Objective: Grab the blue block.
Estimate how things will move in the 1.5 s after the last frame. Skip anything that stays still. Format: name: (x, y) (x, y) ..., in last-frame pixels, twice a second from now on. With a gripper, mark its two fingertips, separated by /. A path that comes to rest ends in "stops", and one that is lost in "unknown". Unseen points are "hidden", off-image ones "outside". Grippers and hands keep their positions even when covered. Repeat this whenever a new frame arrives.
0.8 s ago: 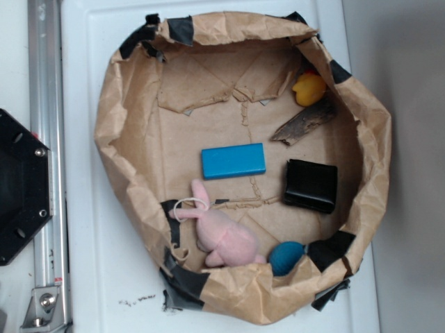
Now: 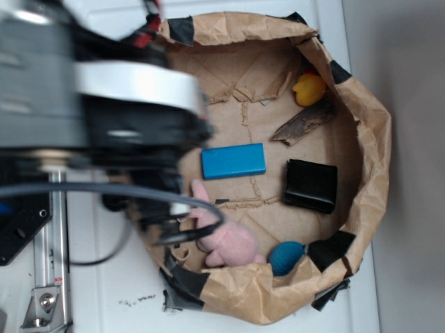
robot's right gripper: (138, 118)/(151, 206) (251, 129)/(261, 189) (249, 131)/(255, 183) (220, 138)/(224, 181)

